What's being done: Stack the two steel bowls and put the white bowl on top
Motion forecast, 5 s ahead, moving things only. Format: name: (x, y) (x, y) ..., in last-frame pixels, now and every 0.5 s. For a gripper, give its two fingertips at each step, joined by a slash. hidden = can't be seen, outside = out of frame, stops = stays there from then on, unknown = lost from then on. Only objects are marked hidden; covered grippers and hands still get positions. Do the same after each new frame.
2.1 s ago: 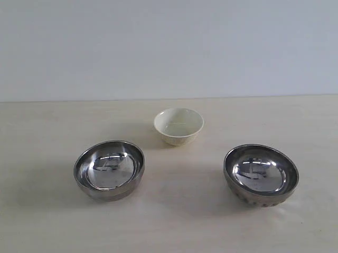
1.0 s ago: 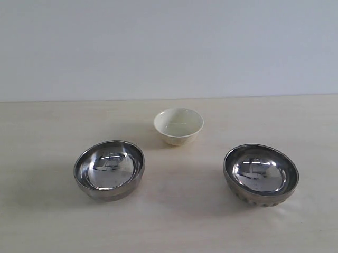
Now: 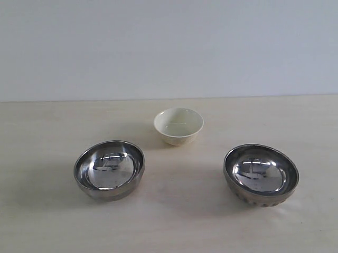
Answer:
smooth steel bowl: (109, 170) (109, 170) (109, 170) (109, 170) (109, 170) (109, 170) (105, 171) (90, 188) (126, 172) (171, 184) (166, 189)
robot's right gripper: outside outside (255, 61)/(310, 62) (147, 112)/(195, 109) (107, 158)/(153, 153) (100, 175)/(143, 170) (102, 178)/(137, 174) (120, 180)/(121, 180) (158, 156)/(159, 156) (199, 170)/(199, 170) (191, 175)/(192, 175)

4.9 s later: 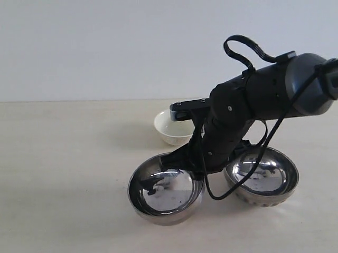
steel bowl with dimpled base: (261, 175) (261, 175) (261, 175) (261, 175) (261, 175) (261, 175) (261, 175) (261, 175) (261, 175) (256, 172) (250, 169)
robot's right gripper: (192, 175)/(193, 175) (190, 176)/(191, 176) (194, 177)/(195, 177) (195, 178)/(196, 178) (188, 181)/(205, 177) (184, 154)/(201, 150) (257, 134)/(278, 128) (302, 163)/(324, 160) (278, 170)/(298, 168) (271, 179)/(290, 178) (272, 173)/(280, 172)

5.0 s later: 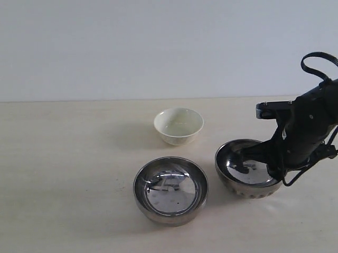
smooth steel bowl: (171, 191) (171, 191) (171, 191) (171, 191) (171, 191) (172, 188) (173, 186) (179, 182) stops
steel bowl with dimpled base: (250, 169) (248, 162) (231, 144) (175, 160) (174, 169) (173, 171) (171, 173) (177, 170) stops
robot's right gripper: (272, 173)/(280, 172) (274, 157)/(275, 157) (254, 140)/(255, 140) (198, 150)/(200, 150) (197, 162)/(198, 162) (191, 169)/(192, 169) (183, 169)/(199, 167) (176, 168)/(203, 163) (174, 156)/(202, 148) (182, 135)/(193, 132) (190, 140)/(190, 140)

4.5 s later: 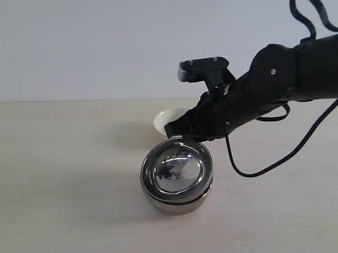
robot's right gripper: (182, 135)/(193, 132) (190, 140)/(190, 140) (191, 139)/(191, 139) (192, 142)/(193, 142) (203, 144)/(203, 144) (205, 154)/(205, 154) (190, 145)/(190, 145) (150, 174)/(150, 173) (143, 157)/(143, 157) (189, 107)/(214, 106) (189, 112)/(217, 113)

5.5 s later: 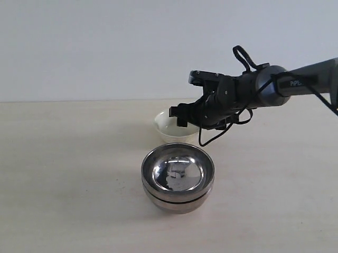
white bowl: (178, 126) (174, 126) (177, 133) (184, 145) (191, 157) (184, 160) (177, 164) (176, 168) (177, 170) stops
robot's right gripper: (178, 124)/(203, 126) (188, 129)/(189, 130) (187, 99)/(188, 99) (199, 103)/(201, 103) (205, 150)/(207, 150) (190, 160)/(192, 160) (190, 159)/(192, 158) (183, 157)/(199, 154) (182, 144)/(198, 141) (175, 140)/(183, 137) (155, 159)/(155, 159)

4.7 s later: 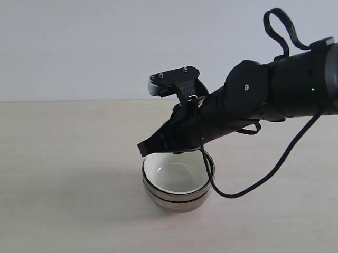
robot's right gripper: (160, 144)/(160, 144) (157, 170)/(157, 170) (159, 181)/(159, 181) (156, 156)/(156, 156) (155, 148)/(155, 148) (137, 157)/(137, 157) (138, 161)/(138, 161) (132, 139)/(132, 139) (194, 154)/(194, 154) (204, 167)/(204, 166) (205, 169)/(205, 169)

